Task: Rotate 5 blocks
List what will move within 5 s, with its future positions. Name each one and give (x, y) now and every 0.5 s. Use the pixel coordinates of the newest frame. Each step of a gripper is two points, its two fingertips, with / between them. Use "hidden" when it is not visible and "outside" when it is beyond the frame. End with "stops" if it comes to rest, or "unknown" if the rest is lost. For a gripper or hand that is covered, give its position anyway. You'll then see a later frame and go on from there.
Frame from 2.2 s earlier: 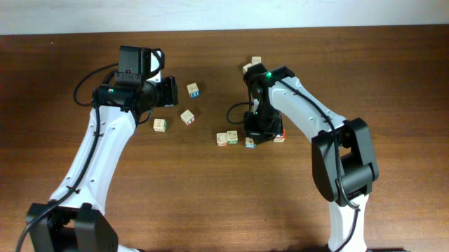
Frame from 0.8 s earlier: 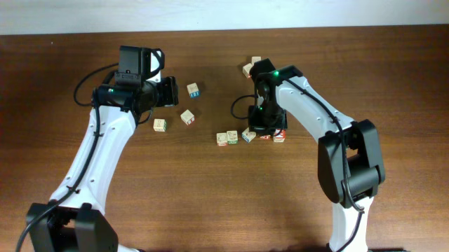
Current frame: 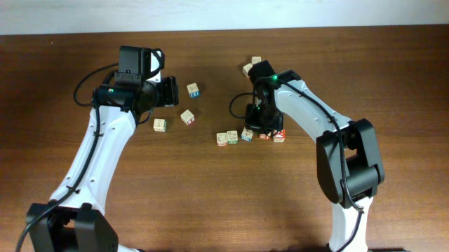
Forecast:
robot's right gripper: (254, 132)/(255, 132) (252, 130)/(252, 130) (250, 131)/(250, 131) (252, 133)/(252, 133) (249, 134)/(249, 134) (247, 134)/(248, 134) (246, 119)/(247, 119) (231, 122)/(231, 122) (237, 124)/(237, 124) stops

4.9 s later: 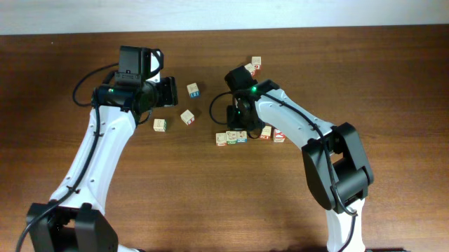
wooden block with orange-red side: (265, 132) (265, 132) (265, 132) (265, 132) (264, 133) (261, 133) (255, 134) (253, 134) stops
robot's right gripper: (238, 126)/(238, 126) (238, 127)/(238, 127) (237, 124)/(239, 124) (272, 102)/(272, 102) (275, 115)/(275, 115) (268, 128)/(268, 128) (260, 133)/(260, 133) (259, 131)/(259, 131) (258, 131)/(258, 131) (256, 133)/(256, 133) (290, 110)/(291, 110)

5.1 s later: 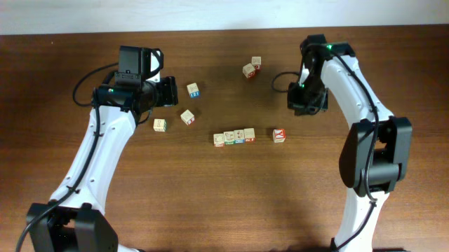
wooden block with red letter top: (279, 135) (275, 136) (265, 135) (260, 135) stops
robot's right gripper: (295, 115)/(296, 115) (287, 138)/(288, 138) (270, 132)/(270, 132) (267, 135)/(267, 135) (266, 140)/(266, 140) (264, 135)/(264, 135) (262, 127)/(263, 127) (270, 129)/(270, 129) (262, 144)/(263, 144) (262, 143)/(262, 143) (258, 142)/(258, 142)

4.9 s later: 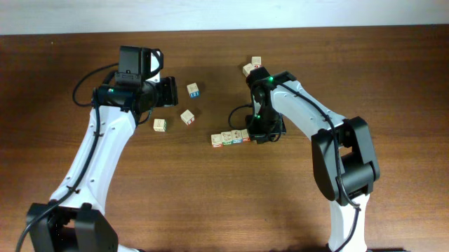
robot's left gripper: (155, 91)/(176, 89) (160, 91)/(177, 90) (122, 92)/(145, 87) (100, 97)/(124, 89) (100, 99)/(125, 90) (100, 99)/(125, 90) (103, 99)/(126, 91) (161, 109)/(169, 107) (189, 126)/(189, 126) (203, 139)/(203, 139) (208, 141)/(208, 141)
robot's right gripper: (258, 142)/(258, 142) (256, 129)/(256, 129) (229, 121)/(229, 121) (208, 152)/(208, 152) (214, 151)/(214, 151) (216, 148)/(216, 148) (214, 138)/(215, 138) (279, 97)/(280, 97) (278, 121)/(278, 121) (277, 122)/(277, 122) (275, 131)/(275, 131)

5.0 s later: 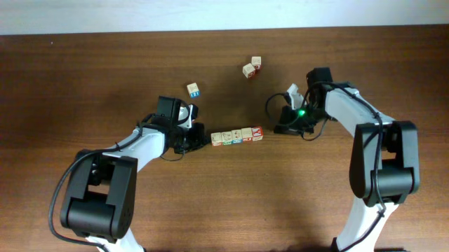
robot's right gripper: (275, 131)/(275, 131) (267, 131)/(267, 131) (263, 136)/(263, 136) (261, 138)/(261, 138) (268, 133)/(268, 133) (268, 133)/(268, 133) (268, 133)/(268, 133) (268, 132)/(268, 132) (262, 133)/(262, 133) (262, 133)/(262, 133) (271, 132)/(271, 132)

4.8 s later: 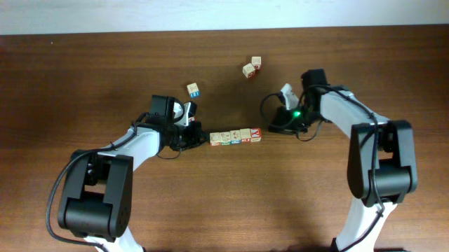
robot's right gripper: (269, 129)/(270, 129) (268, 134)/(268, 134) (266, 133)/(266, 133) (265, 133)/(265, 133) (263, 134)/(263, 134) (263, 135)/(263, 135) (262, 134)/(262, 134) (262, 138)/(262, 138) (263, 136)/(263, 136) stops

